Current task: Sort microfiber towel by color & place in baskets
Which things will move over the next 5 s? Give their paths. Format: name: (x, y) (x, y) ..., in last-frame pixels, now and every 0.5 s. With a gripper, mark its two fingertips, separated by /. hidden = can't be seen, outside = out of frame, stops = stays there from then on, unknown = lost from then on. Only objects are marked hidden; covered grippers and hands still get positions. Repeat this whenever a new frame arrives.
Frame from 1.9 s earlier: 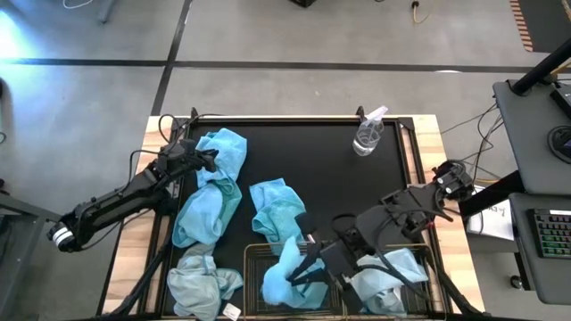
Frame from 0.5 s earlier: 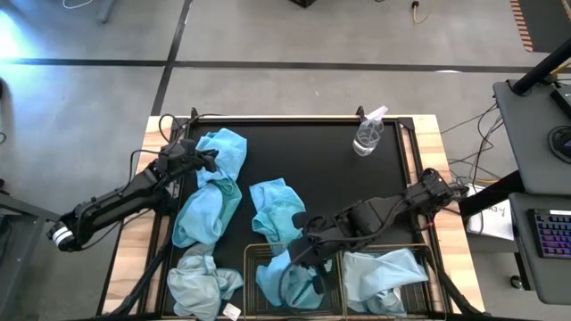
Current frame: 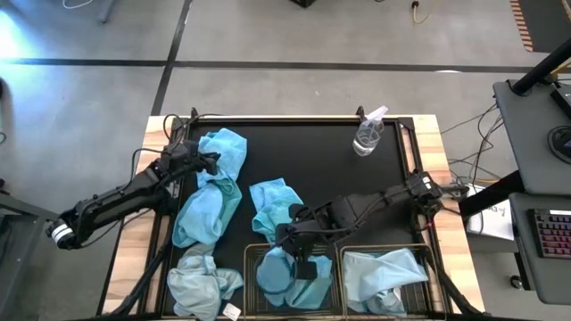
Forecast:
teal towel: (279, 218) (279, 218) (279, 218) (279, 218) (279, 218) (279, 218) (280, 218) (282, 218) (280, 217) (270, 211) (262, 214)
left gripper: (220, 154)/(219, 158) (220, 154)/(219, 158) (222, 154)/(220, 157) (224, 153)/(222, 157) (225, 148)/(225, 153) (226, 146)/(228, 151) stops
right gripper: (282, 251)/(285, 257) (278, 243)/(286, 259) (271, 215)/(278, 232) (264, 187)/(269, 204) (263, 188)/(272, 204) (263, 190)/(273, 205) (266, 193)/(275, 206) (272, 196)/(276, 203) (271, 196)/(274, 200) (265, 188)/(268, 193) (264, 195)/(267, 200)

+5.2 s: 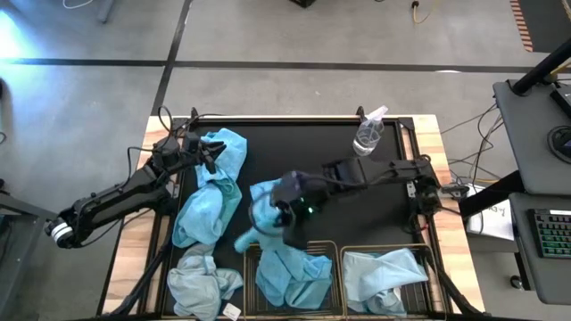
teal towel: (264, 229) (301, 275) (295, 276) (296, 274) stops
right gripper: (274, 220)/(277, 225) (297, 260)/(301, 265) (294, 254)/(302, 266) (287, 226)/(294, 239) (281, 197)/(287, 212) (277, 186)/(285, 202) (274, 187)/(284, 202) (269, 189)/(280, 203) (270, 184)/(283, 197) (271, 185)/(284, 198) (274, 193)/(278, 198)

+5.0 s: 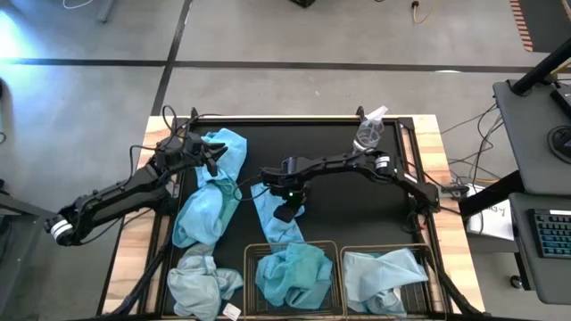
light blue towel: (277, 212) (275, 213) (269, 212) (262, 218) (266, 253) (273, 278) (275, 284) (270, 283) stops
left gripper: (226, 143)/(227, 148) (226, 143)/(227, 148) (226, 143)/(227, 149) (226, 144)/(227, 149) (226, 144)/(227, 149) (226, 144)/(227, 149) (226, 144)/(227, 149) (226, 145)/(228, 149) (227, 148)/(229, 152) (229, 151)/(230, 155) (231, 157)/(231, 161)
right gripper: (274, 193)/(278, 198) (271, 191)/(274, 195) (262, 183)/(265, 188) (259, 191)/(263, 195) (266, 230)/(270, 235) (273, 258)/(277, 263) (276, 265)/(280, 271) (271, 254)/(279, 266) (275, 246)/(284, 261) (271, 220)/(278, 236) (266, 193)/(271, 209)

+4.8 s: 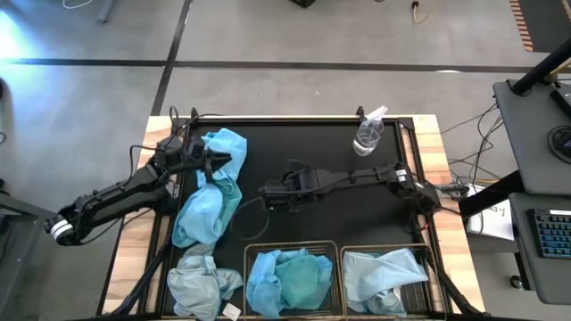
left gripper: (230, 155)/(231, 160) (231, 159)/(231, 163) (224, 158)/(223, 163) (217, 157)/(216, 162) (212, 156)/(210, 160) (216, 154)/(215, 158) (228, 164)/(227, 169) (229, 172)/(227, 178) (225, 176)/(222, 185) (230, 175)/(226, 191) (235, 152)/(227, 174)
right gripper: (267, 193)/(272, 210) (264, 192)/(269, 208) (267, 193)/(272, 209) (270, 195)/(275, 210) (273, 195)/(279, 210) (281, 191)/(286, 206) (296, 188)/(302, 203) (303, 188)/(309, 202) stops

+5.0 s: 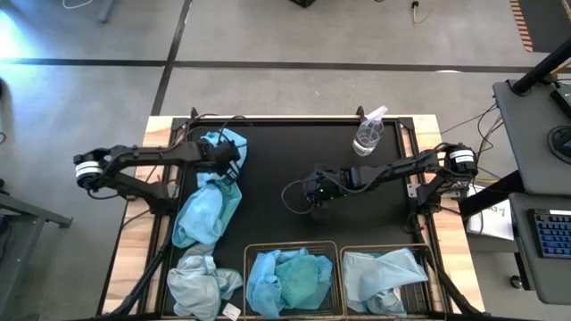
light blue towel: (221, 157) (221, 157) (221, 157) (223, 159) (248, 169) (279, 201) (280, 236) (284, 291) (285, 287) stops
left gripper: (235, 152)/(227, 174) (235, 152)/(227, 174) (234, 157)/(229, 170) (235, 161)/(232, 166) (258, 161)/(256, 165) (272, 180)/(270, 184) (276, 233)/(274, 238) (282, 288)/(279, 292) (280, 279)/(277, 284) (283, 269)/(277, 291) (271, 246)/(265, 267)

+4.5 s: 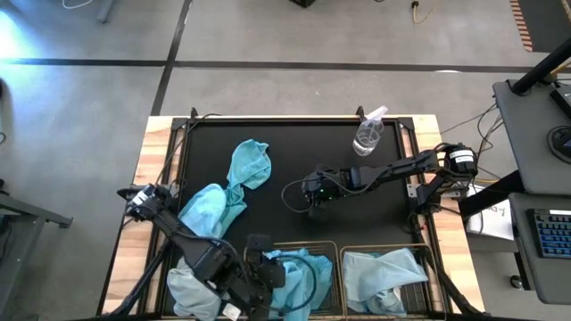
teal towel: (249, 167) (249, 167) (249, 167) (249, 167) (249, 167) (250, 166) (253, 164) (254, 165) (256, 167) (273, 185) (288, 193)
left gripper: (283, 269)/(277, 291) (271, 246)/(265, 267) (260, 224)/(253, 243) (248, 201)/(241, 219) (247, 178)/(241, 196) (253, 163)/(247, 182) (259, 159)/(255, 176) (260, 163)/(258, 172) (269, 163)/(267, 168) (280, 169)/(278, 174) (287, 186)/(285, 191)

